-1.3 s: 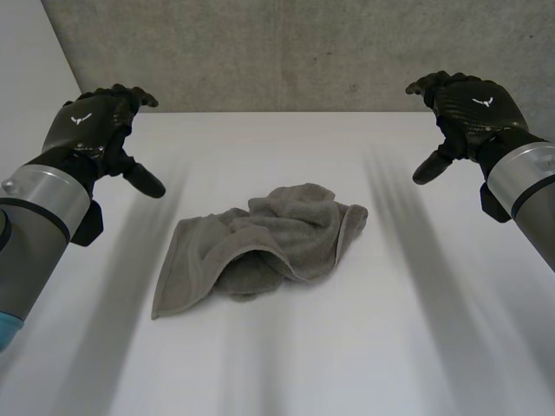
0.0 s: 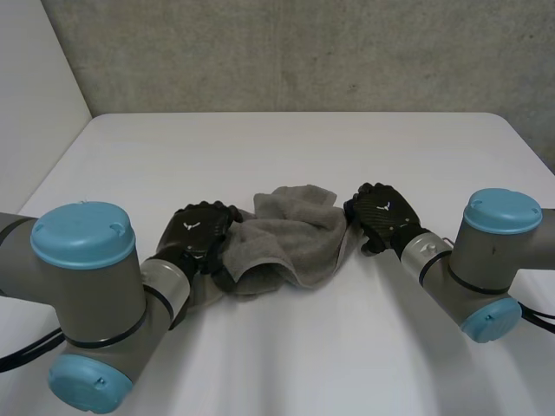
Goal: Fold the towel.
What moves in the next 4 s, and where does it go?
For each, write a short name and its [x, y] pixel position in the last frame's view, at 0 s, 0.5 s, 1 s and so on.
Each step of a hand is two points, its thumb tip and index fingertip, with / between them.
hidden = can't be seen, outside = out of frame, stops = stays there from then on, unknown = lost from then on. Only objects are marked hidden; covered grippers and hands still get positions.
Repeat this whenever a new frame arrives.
gray towel: [263, 244] [291, 170] [318, 95] [310, 143] [285, 246] [288, 244] [289, 236] [288, 224] [287, 213]
left robot hand: [231, 287]/[240, 219] [212, 196]/[216, 144] [192, 104]/[193, 69] [186, 164]/[192, 122] [184, 289]/[198, 233] [168, 273]/[174, 235] [158, 248]/[161, 219] [153, 218]/[157, 190] [149, 189]/[153, 161]
right robot hand: [365, 251]/[348, 216] [389, 169]/[373, 136] [413, 87]/[398, 56] [411, 148]/[393, 124] [400, 275]/[380, 258] [421, 278]/[404, 258] [430, 256]/[413, 236] [430, 217]/[413, 198] [430, 178]/[413, 160]

